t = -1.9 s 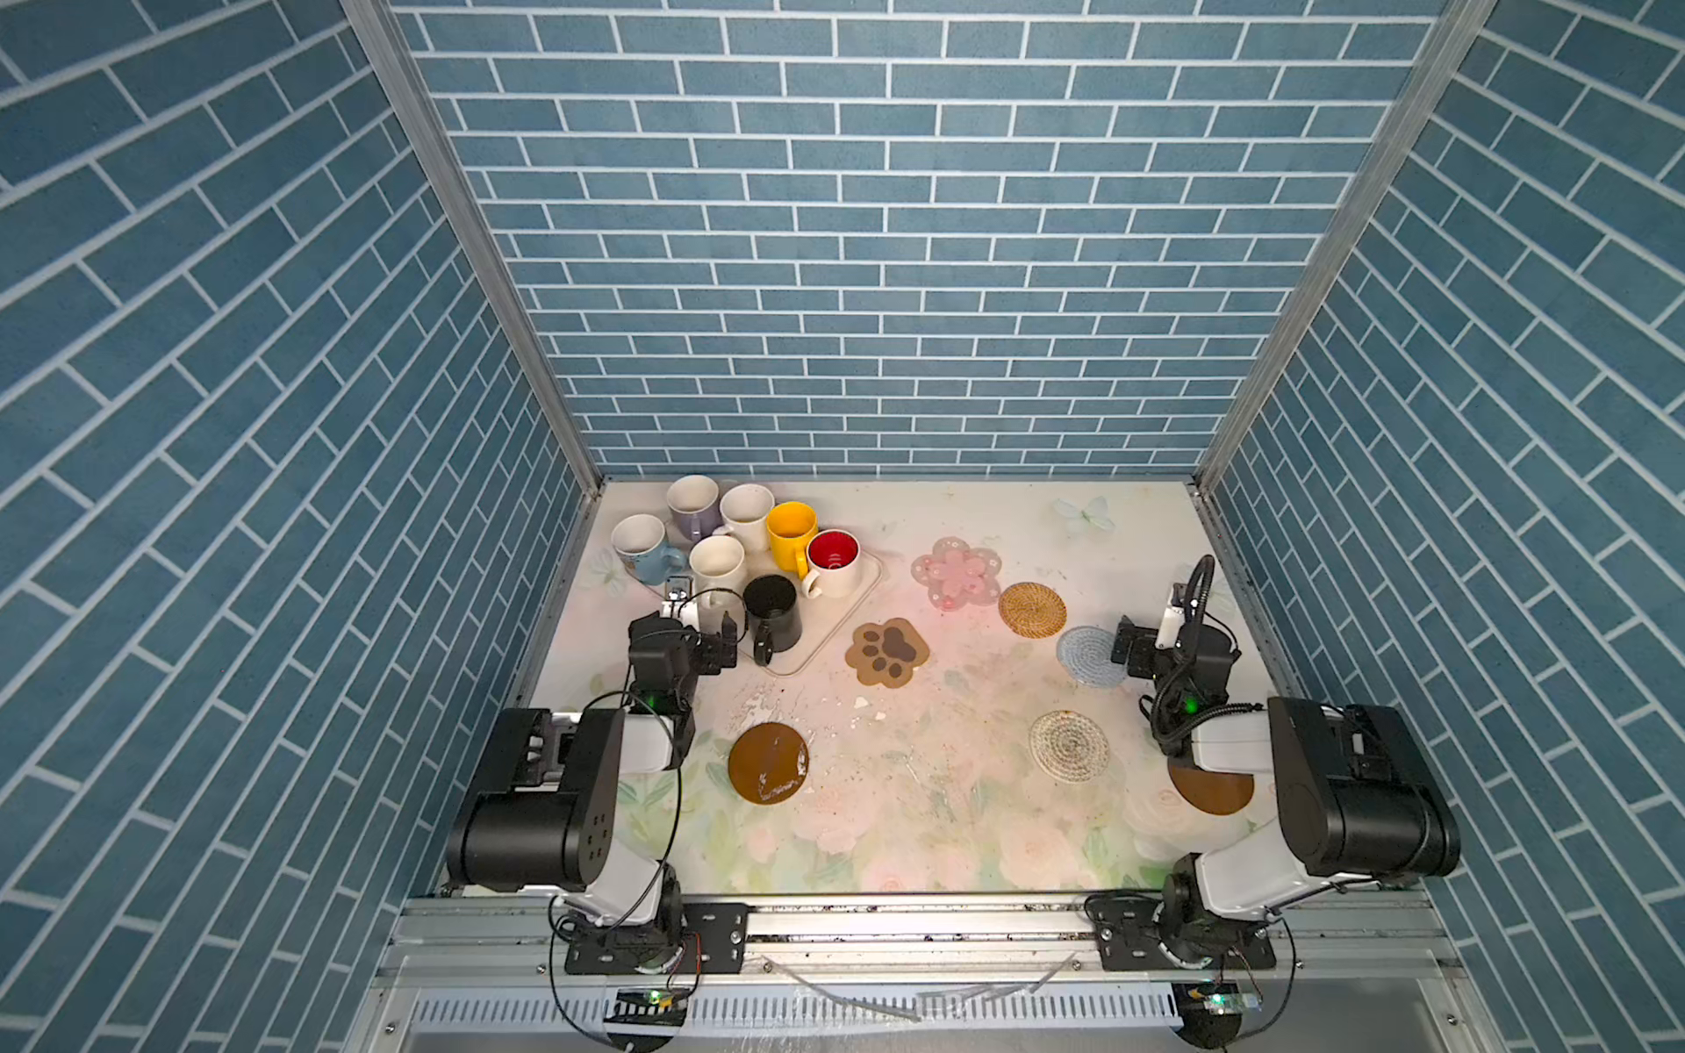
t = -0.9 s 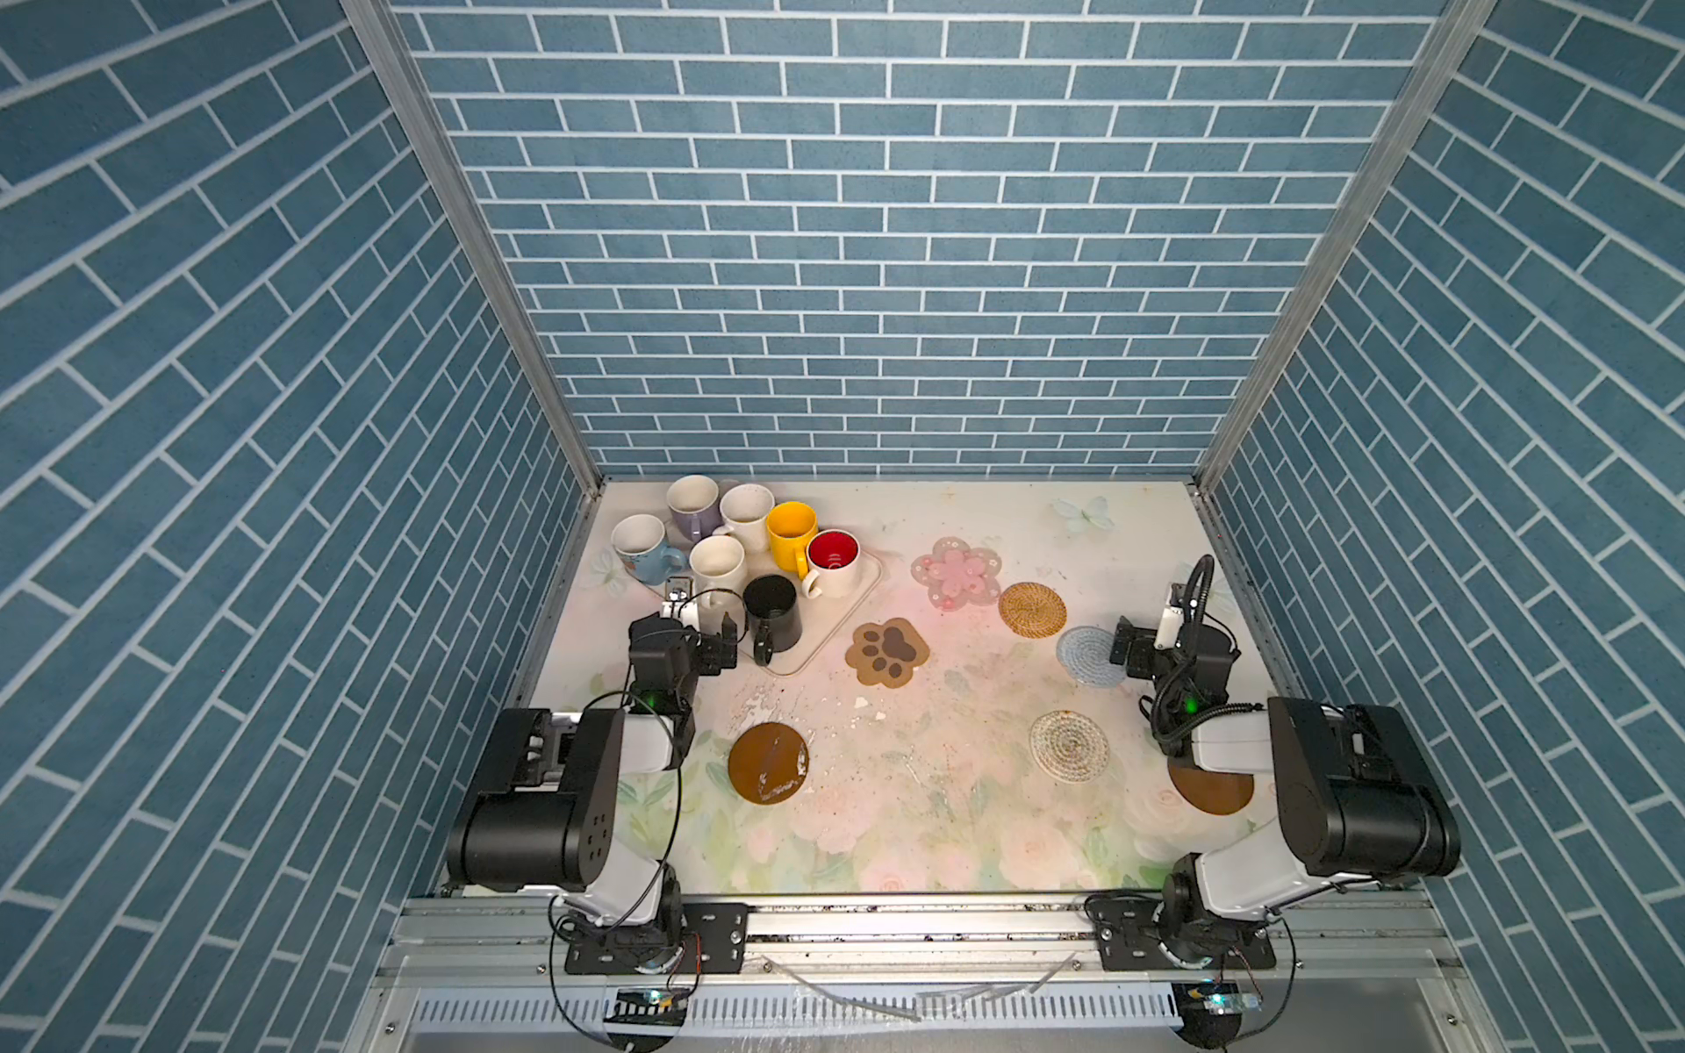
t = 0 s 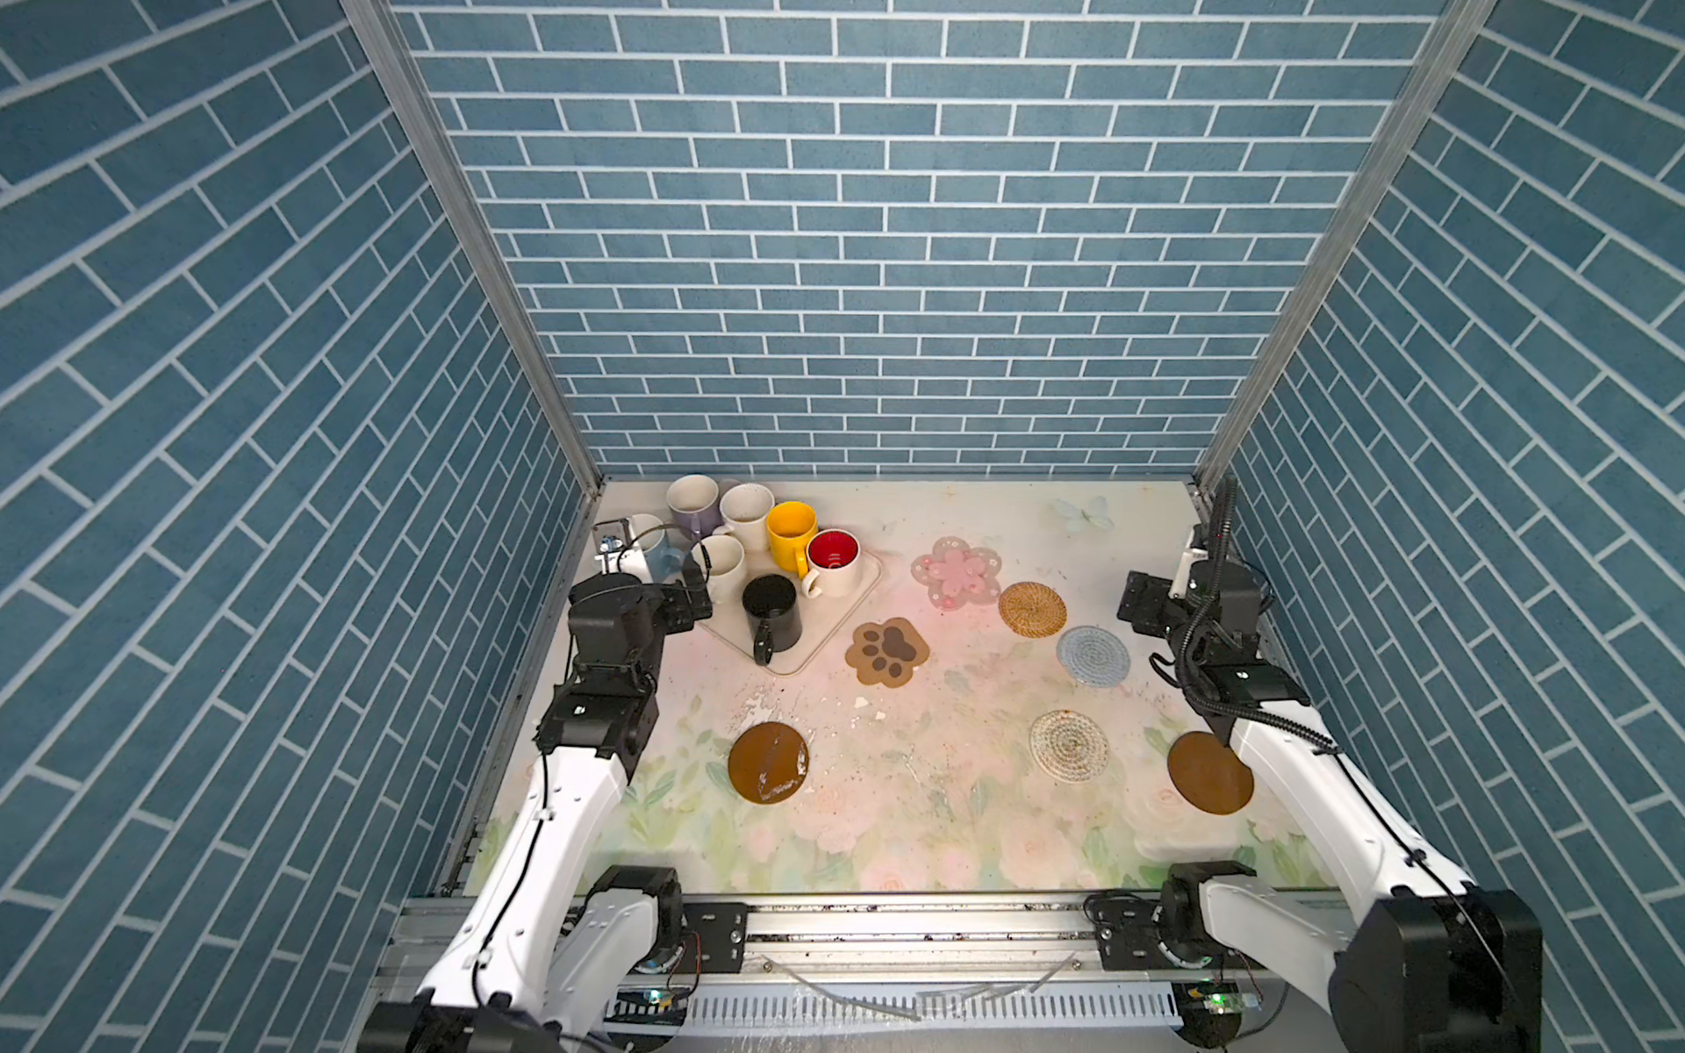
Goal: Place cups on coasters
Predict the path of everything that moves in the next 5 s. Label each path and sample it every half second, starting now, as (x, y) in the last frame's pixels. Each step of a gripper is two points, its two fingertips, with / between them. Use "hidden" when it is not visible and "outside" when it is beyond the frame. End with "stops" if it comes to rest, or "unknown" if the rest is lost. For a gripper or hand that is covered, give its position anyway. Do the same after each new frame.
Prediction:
tan woven round coaster: (1032, 608) (1032, 608) (1032, 608) (1032, 608) (1034, 608) (1048, 601) (1086, 580) (1102, 560) (1110, 558) stops
robot's left gripper: (615, 571)/(691, 559) (714, 611)/(792, 619) (732, 623)/(810, 630) (743, 639)/(816, 648) (755, 633)/(827, 642) (768, 636)/(839, 646) (806, 622)/(874, 634) (836, 611)/(900, 624) (842, 609)/(907, 622) (819, 590)/(889, 602) (757, 634)/(832, 644)
robot's right gripper: (1133, 576)/(1196, 589) (1085, 624)/(1143, 636) (1054, 623)/(1093, 630) (1030, 623)/(1057, 626) (1018, 605)/(1039, 607) (1044, 598)/(1061, 601) (1084, 575)/(1100, 580) (1104, 554)/(1121, 560) (1105, 543)/(1132, 554) (1119, 527)/(1159, 543) (1078, 617)/(1119, 625)

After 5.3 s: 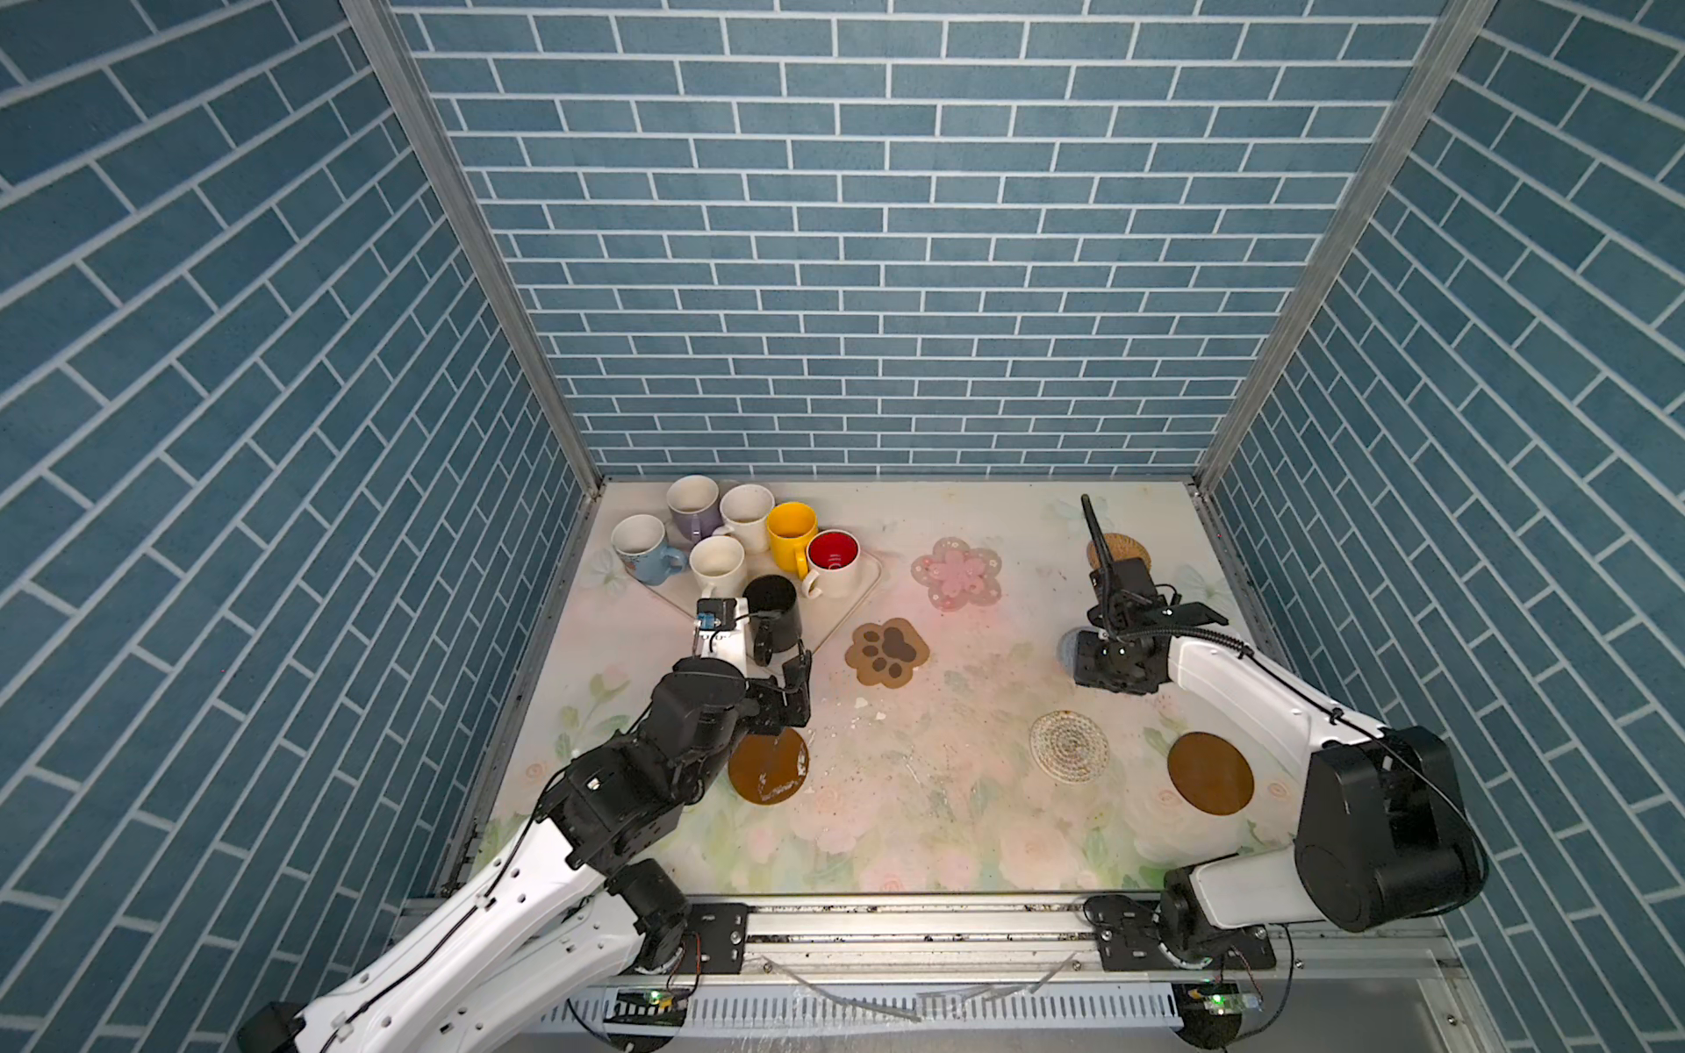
light blue round coaster: (1093, 655) (1093, 655) (1094, 651) (1103, 639) (1126, 621) (1132, 605) (1132, 605) hidden hidden (1132, 605) (1132, 605)
robot's left gripper: (737, 652)/(810, 657) (760, 669)/(831, 675) (777, 650)/(847, 657) (786, 643)/(856, 651) (816, 630)/(883, 640) (831, 625)/(896, 638) (832, 623)/(897, 637) (808, 610)/(878, 627) (784, 652)/(855, 671) (778, 704)/(846, 722) (778, 710)/(846, 726)
robot's right gripper: (1080, 668)/(1111, 674) (1083, 680)/(1106, 685) (1086, 661)/(1109, 667) (1095, 644)/(1118, 652) (1116, 625)/(1139, 634) (1124, 607)/(1148, 617) (1123, 598)/(1158, 611) (1094, 565)/(1139, 572) (1063, 648)/(1108, 650) (1057, 741)/(1096, 744) (1047, 749)/(1080, 752)

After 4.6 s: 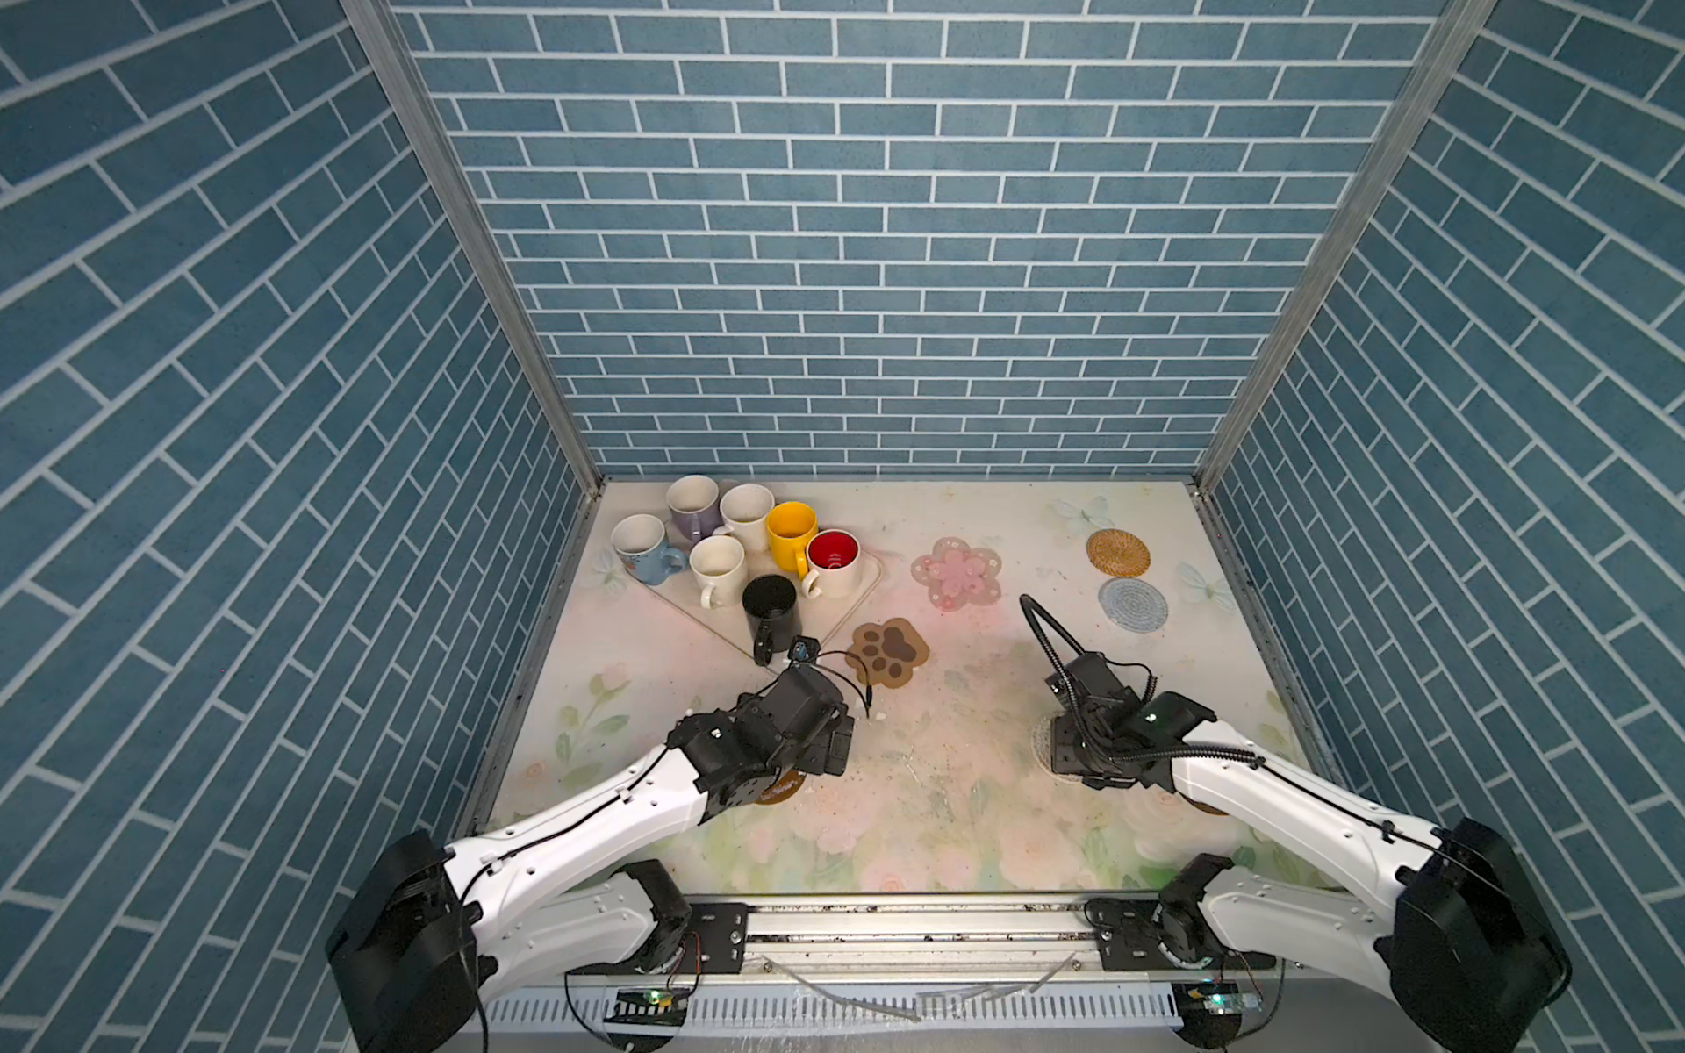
cream braided round coaster: (1066, 745) (1066, 745) (1091, 725) (1116, 704) (1139, 687) (1152, 675) (1153, 671) (1153, 671) hidden hidden (1153, 671)
robot's left gripper: (776, 712)/(844, 729) (778, 710)/(846, 726) (788, 705)/(854, 722) (821, 674)/(886, 692) (846, 659)/(910, 679) (866, 640)/(928, 660) (870, 631)/(932, 651) (845, 620)/(913, 639) (797, 637)/(866, 648) (772, 636)/(842, 643) (772, 635)/(841, 641)
robot's right gripper: (1055, 748)/(1093, 751) (1048, 750)/(1079, 753) (1055, 726)/(1084, 733) (1087, 698)/(1114, 709) (1122, 681)/(1148, 695) (1131, 665)/(1157, 680) (1129, 660)/(1168, 681) (1098, 600)/(1135, 616) (981, 551)/(1016, 560) (919, 559)/(954, 556) (917, 578)/(954, 564)

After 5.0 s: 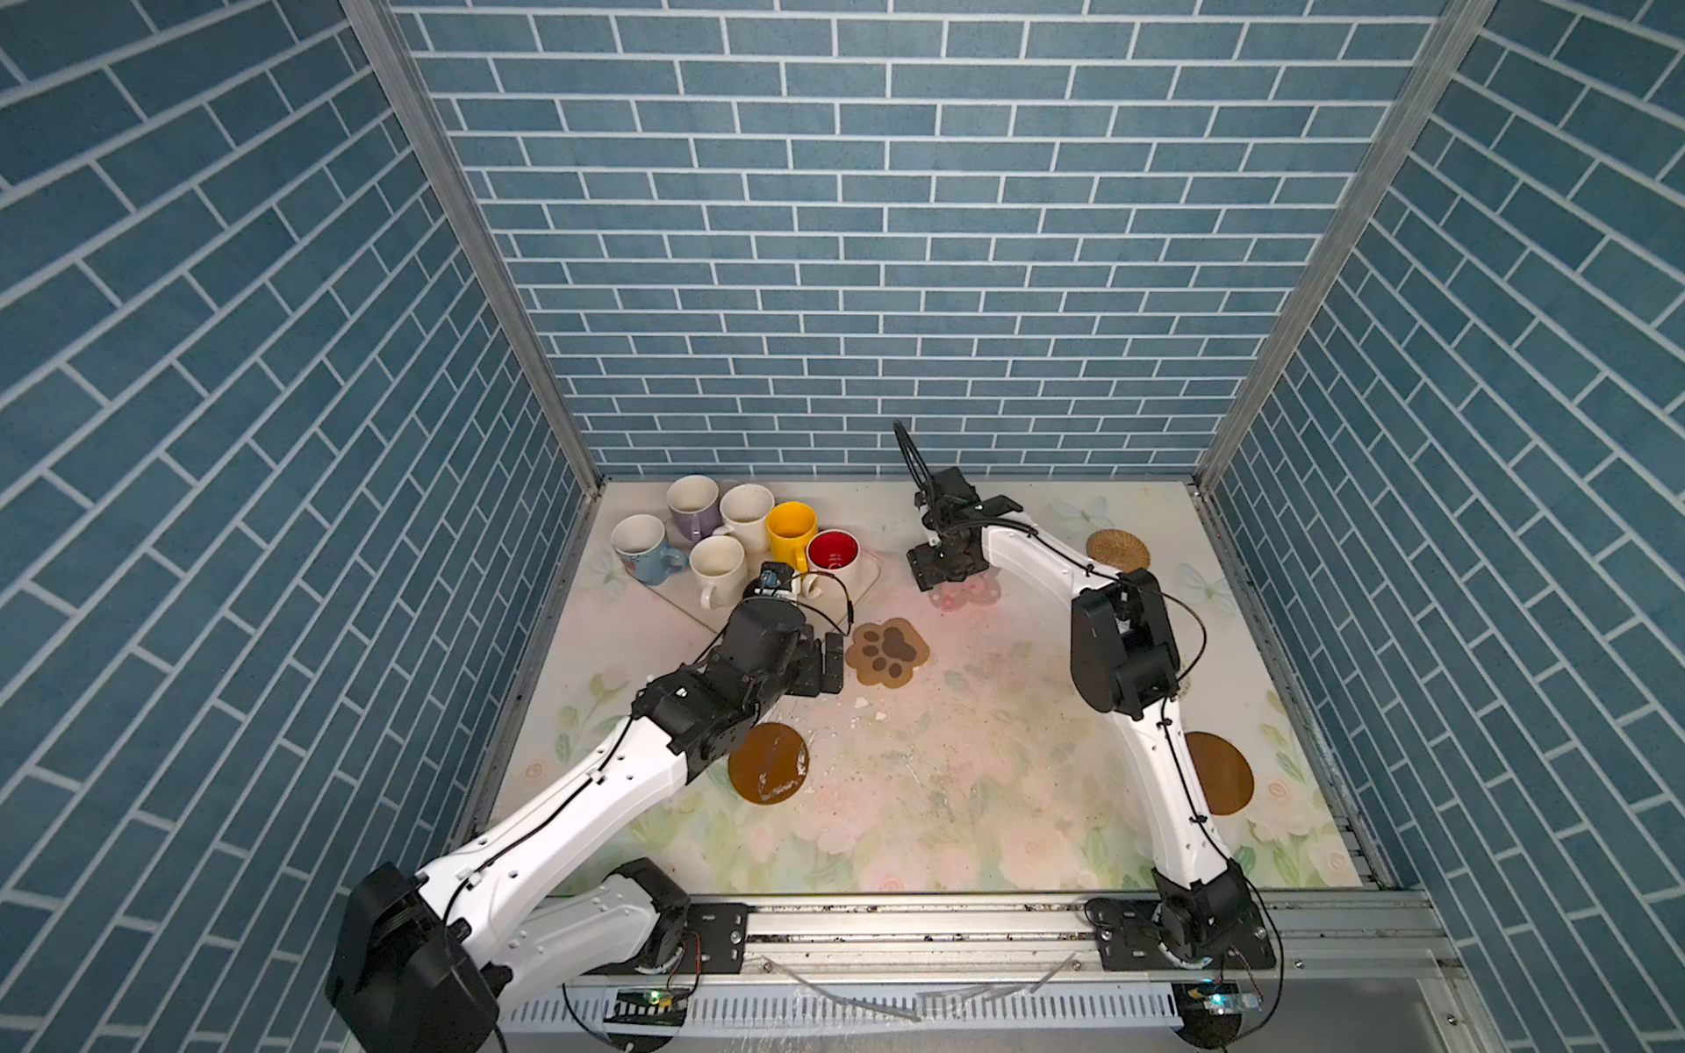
pink flower coaster: (956, 571) (958, 571) (973, 571) (1010, 569) (1029, 570) stops
robot's left gripper: (771, 635)/(841, 641) (777, 634)/(846, 640) (782, 637)/(850, 643) (798, 643)/(863, 649) (807, 649)/(871, 655) (807, 651)/(872, 656) (802, 653)/(868, 660) (804, 655)/(869, 661) (801, 668)/(866, 672) stops
robot's right gripper: (917, 577)/(954, 564) (921, 586)/(957, 569) (935, 580)/(971, 564) (976, 567)/(1013, 557) (998, 560)/(1035, 553) (997, 555)/(1035, 548) (1025, 568)/(1069, 567) (1027, 624)/(1067, 640) (1015, 626)/(1043, 654) (1026, 596)/(1051, 626) (1025, 568)/(1048, 597)

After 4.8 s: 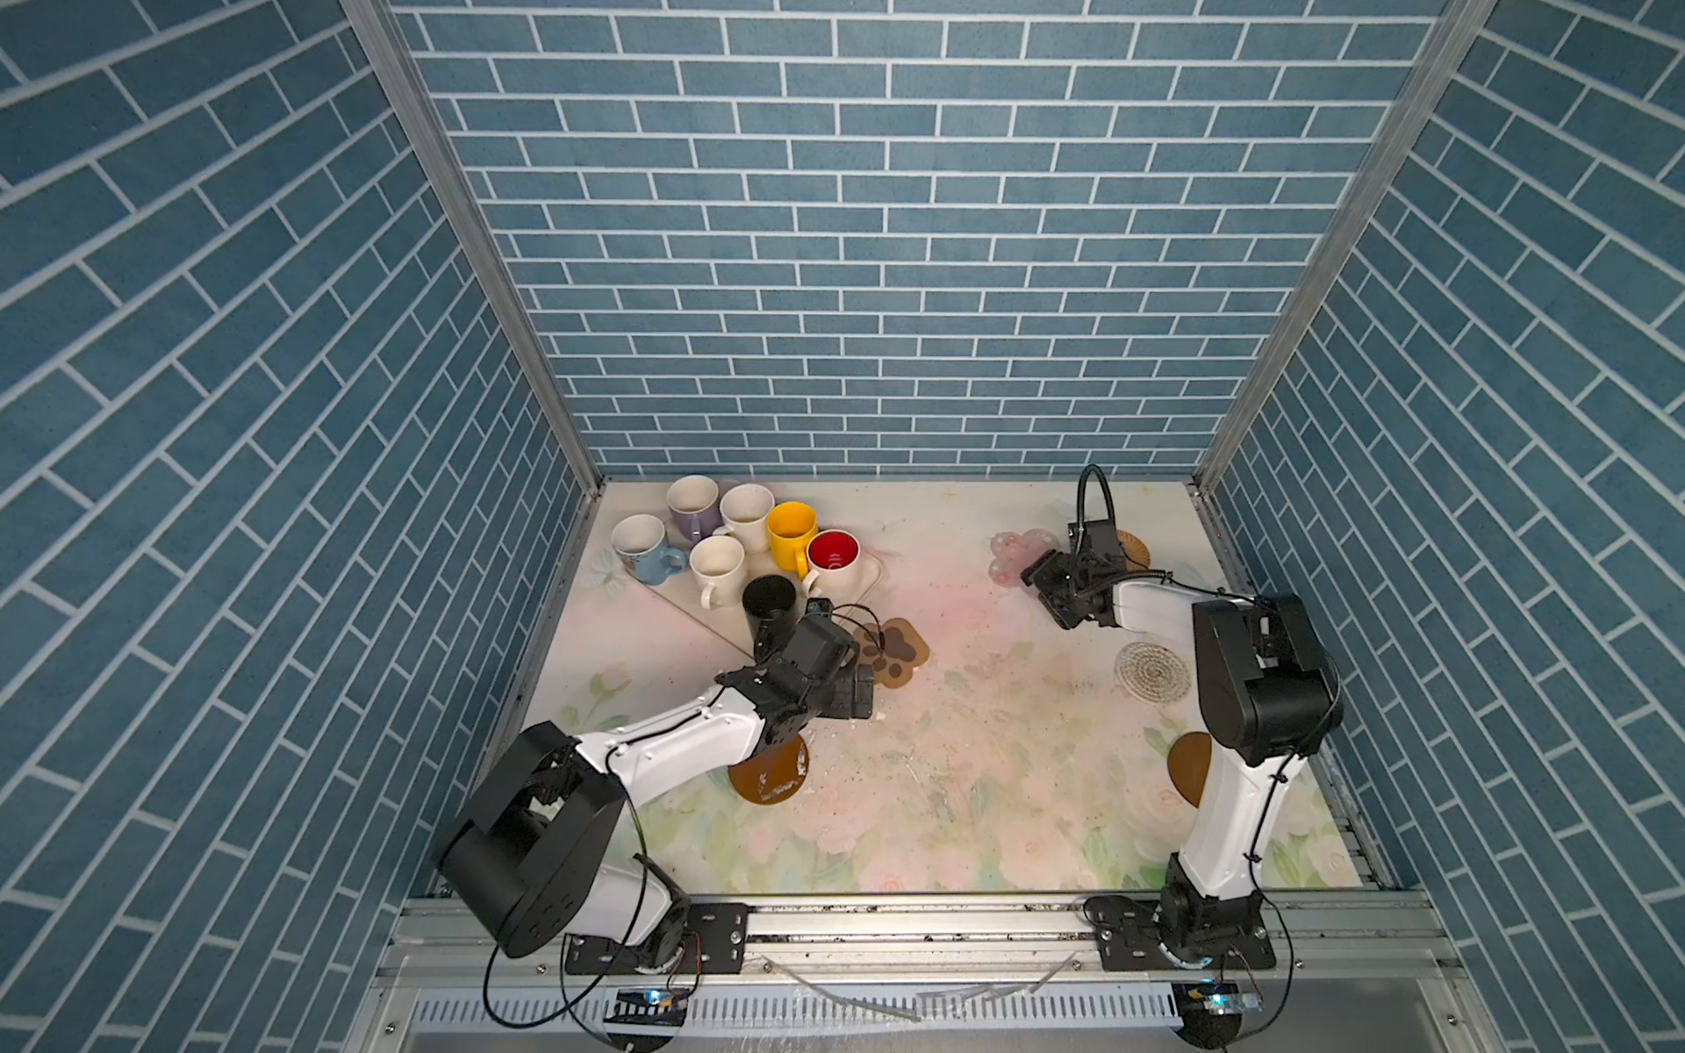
brown paw-shaped coaster: (887, 653) (887, 653) (887, 653) (887, 653) (888, 653) (893, 655) (898, 658) (905, 663) (913, 666) (952, 669) (994, 669)
robot's left gripper: (805, 677)/(868, 682) (816, 654)/(879, 659) (817, 656)/(879, 663) (820, 670)/(881, 676) (833, 656)/(892, 660) (855, 639)/(912, 642) (878, 638)/(934, 639) (860, 654)/(918, 656) (870, 661)/(920, 662) (919, 668)/(967, 667) (973, 659)/(1018, 655)
robot's right gripper: (1025, 574)/(1048, 603) (1023, 568)/(1047, 595) (1013, 616)/(1047, 630) (1029, 656)/(1063, 670) (1040, 649)/(1072, 667) (1042, 648)/(1073, 666) (1045, 647)/(1076, 665) (1045, 647)/(1076, 666) (1046, 646)/(1077, 665) (1049, 644)/(1080, 662) (1067, 646)/(1096, 666)

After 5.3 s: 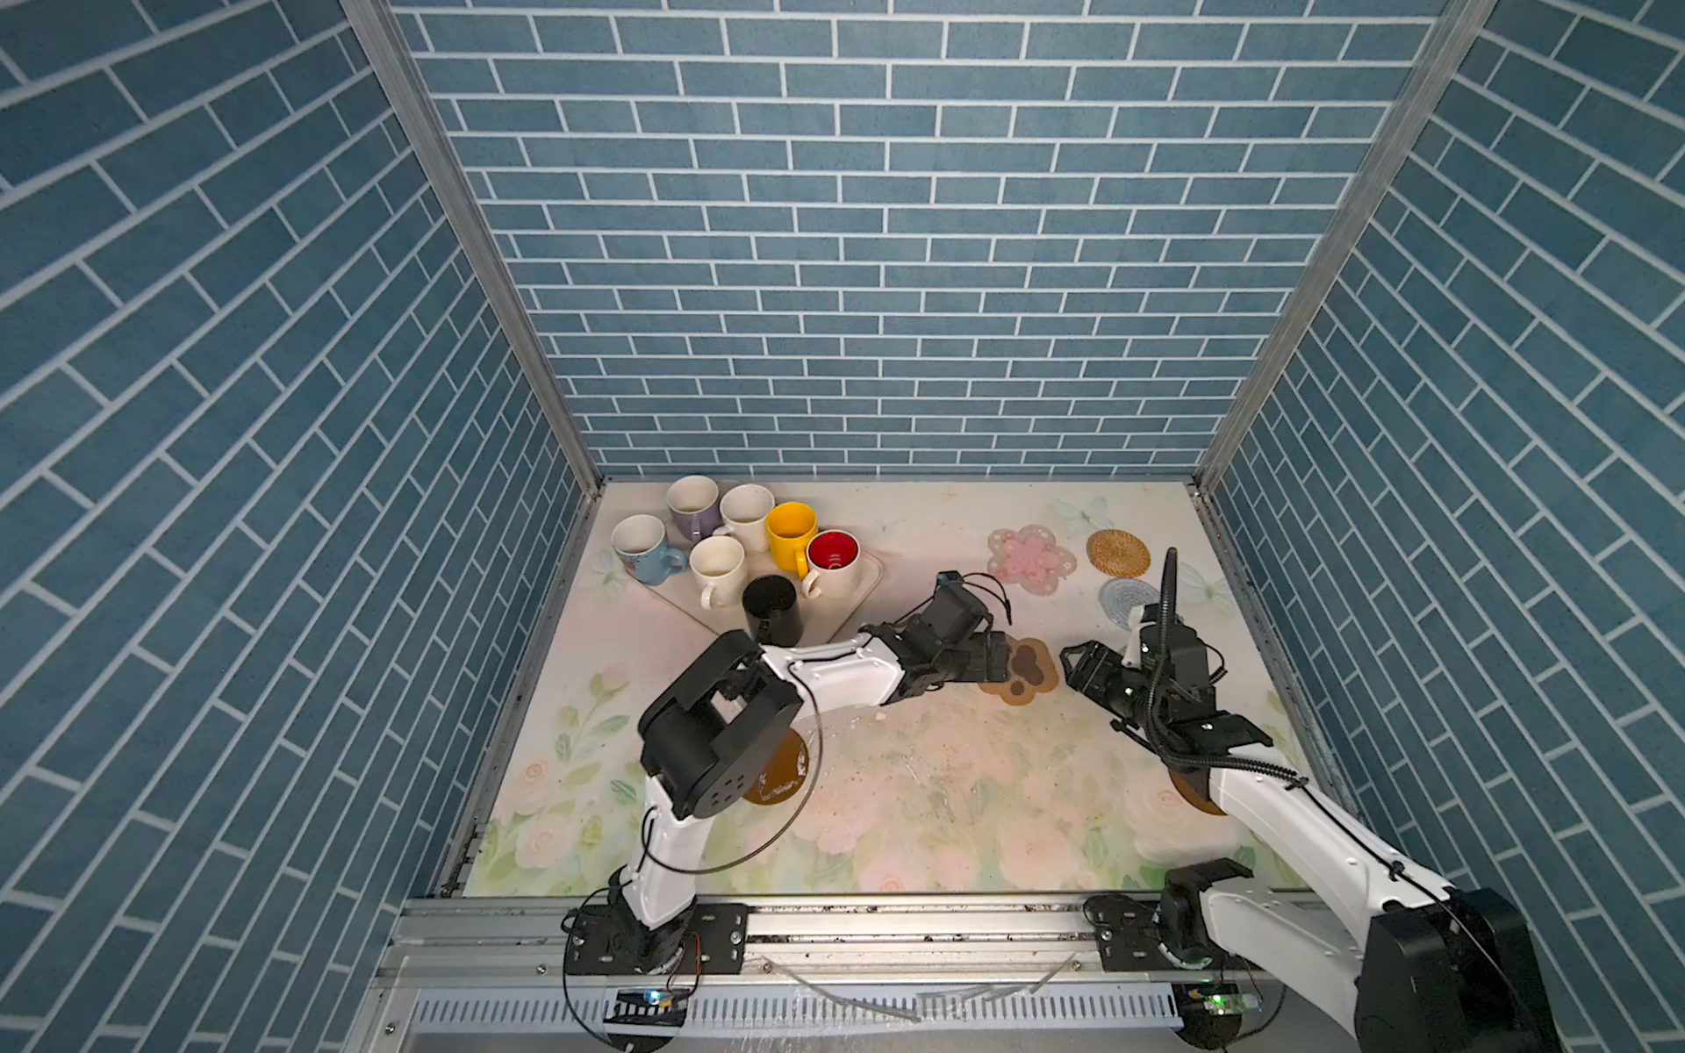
brown paw-shaped coaster: (1016, 669) (1016, 669) (1016, 669) (1016, 669) (1019, 662) (1030, 648) (1035, 627) stops
robot's left gripper: (951, 654)/(1007, 653) (861, 647)/(927, 656) (779, 707)/(847, 715) (773, 720)/(840, 729) (775, 720)/(842, 728) (778, 715)/(845, 725) (766, 711)/(832, 715) (746, 712)/(812, 707) (717, 737)/(783, 723) (716, 760)/(770, 744) (727, 773)/(767, 759)
robot's right gripper: (1063, 652)/(1094, 672) (1018, 700)/(1058, 711) (981, 708)/(1028, 718) (982, 704)/(1029, 718) (987, 691)/(1033, 708) (1002, 667)/(1046, 686) (998, 644)/(1041, 658) (993, 641)/(1039, 650) stops

